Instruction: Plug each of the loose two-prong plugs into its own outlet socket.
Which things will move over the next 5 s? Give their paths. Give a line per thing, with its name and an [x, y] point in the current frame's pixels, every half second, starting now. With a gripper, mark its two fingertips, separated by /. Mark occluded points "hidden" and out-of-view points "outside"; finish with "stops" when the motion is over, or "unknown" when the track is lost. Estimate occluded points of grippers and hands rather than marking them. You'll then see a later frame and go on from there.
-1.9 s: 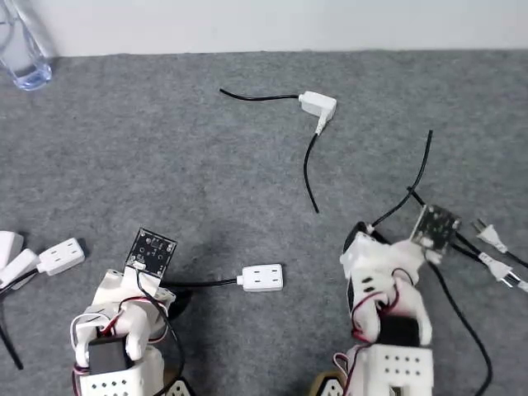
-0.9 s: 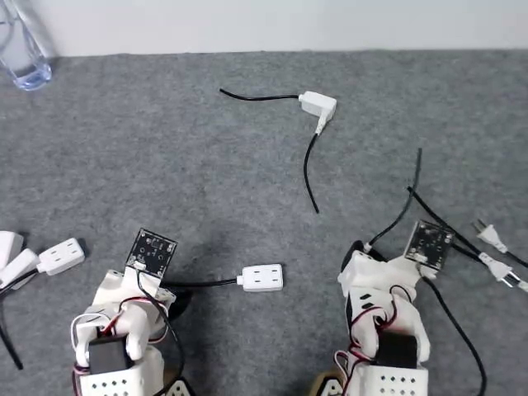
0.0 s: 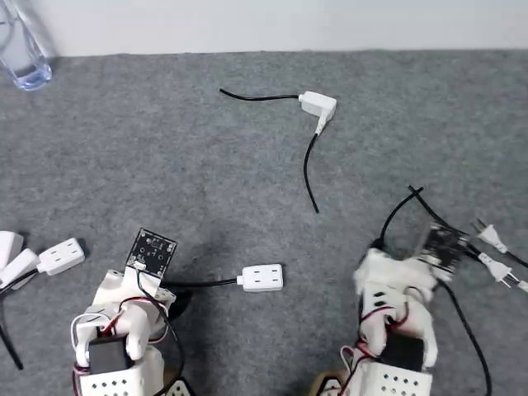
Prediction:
white two-prong plug with black cord: [384, 241] [384, 241] [384, 241] [384, 241] [384, 241] [384, 241] [384, 243] [387, 253] [387, 262] [373, 266] [360, 271]
right gripper: [375, 240]/[390, 247] [384, 244]/[442, 237] [388, 239]/[442, 223] [390, 237]/[436, 214] [393, 251]/[424, 223] [391, 274]/[399, 239] [383, 285]/[380, 254] [379, 286]/[377, 265] [373, 286]/[370, 273] [354, 283]/[353, 270] [336, 280]/[335, 268]

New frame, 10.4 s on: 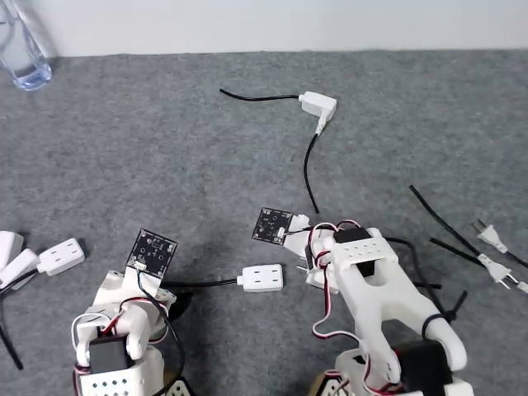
white two-prong plug with black cord: [356, 274] [354, 272] [361, 295] [348, 295] [342, 295] hidden hidden hidden hidden [332, 285] [332, 287]
left gripper: [180, 289]/[191, 292] [176, 286]/[186, 290] [214, 264]/[236, 271] [227, 247]/[259, 264] [231, 235]/[271, 257] [234, 232]/[273, 252] [235, 229]/[274, 250] [236, 230]/[275, 251] [235, 232]/[274, 252] [234, 235]/[273, 252] [229, 234]/[268, 248]
right gripper: [323, 274]/[327, 262] [321, 274]/[324, 262] [322, 285]/[328, 274] [307, 286]/[313, 274] [299, 284]/[305, 272] [294, 277]/[300, 266] [285, 275]/[292, 264] [293, 274]/[300, 263] [303, 278]/[309, 266] [310, 287]/[315, 275] [314, 293]/[324, 273]

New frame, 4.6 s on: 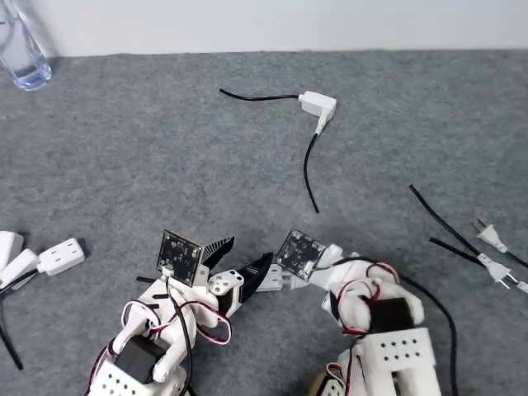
white two-prong plug with black cord: [332, 285] [336, 287] [356, 287] [384, 289] [381, 277] [381, 276] [382, 273] stops
left gripper: [234, 236]/[273, 252] [225, 233]/[264, 246] [207, 225]/[247, 234] [205, 224]/[245, 233] [205, 233]/[244, 242] [204, 241]/[243, 249] stops
right gripper: [312, 289]/[316, 276] [320, 293]/[334, 269] [350, 296]/[384, 247] [379, 287]/[417, 236] [356, 307]/[363, 261] [339, 307]/[342, 262] [339, 305]/[342, 260] [338, 304]/[342, 259] [347, 300]/[354, 265] [357, 292]/[372, 267] [362, 286]/[381, 264]

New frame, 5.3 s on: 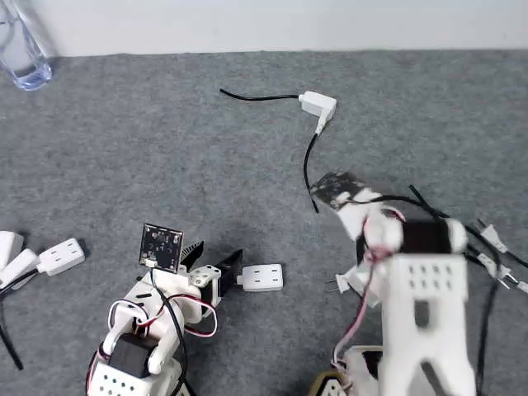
white two-prong plug with black cord: [383, 269] [383, 269] [383, 269] [383, 269] [383, 269] [383, 269] [376, 276] [362, 284] [349, 293] [345, 290] [342, 284]
left gripper: [204, 241]/[243, 249] [204, 241]/[243, 249] [204, 241]/[243, 249] [204, 241]/[243, 249] [204, 241]/[243, 249] [204, 241]/[243, 249] [207, 242]/[246, 250] [213, 243]/[252, 252] [219, 244]/[258, 254] [225, 243]/[263, 256] [232, 241]/[267, 258]
right gripper: [363, 285]/[381, 261] [363, 290]/[368, 262] [362, 292]/[361, 264] [359, 292]/[358, 267] [357, 291]/[355, 269] [355, 290]/[353, 274] [344, 290]/[344, 277] [326, 291]/[328, 278] [309, 293]/[312, 280] [300, 289]/[305, 276] [295, 284]/[299, 271]

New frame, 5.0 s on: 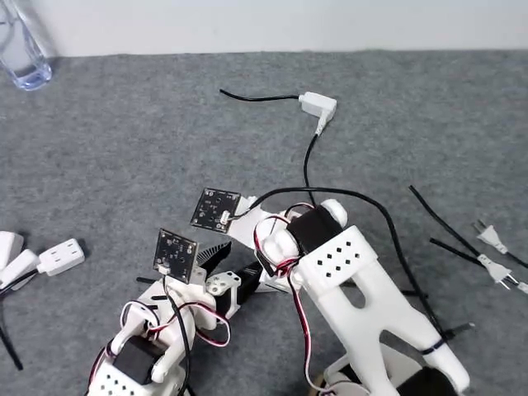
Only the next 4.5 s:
white two-prong plug with black cord: [342, 284] hidden hidden hidden hidden [326, 267] hidden hidden hidden hidden
left gripper: [232, 241]/[267, 258] [231, 242]/[266, 259] [229, 242]/[265, 258] [172, 230]/[210, 227] [159, 240]/[197, 236] [145, 249]/[184, 245] stops
right gripper: [295, 284]/[299, 271] [292, 280]/[296, 267] [291, 278]/[295, 266] [290, 276]/[295, 264] [290, 274]/[293, 262] [290, 271]/[291, 259] [286, 276]/[286, 263] [285, 278]/[285, 265] [283, 280]/[282, 267] [279, 282]/[278, 270]

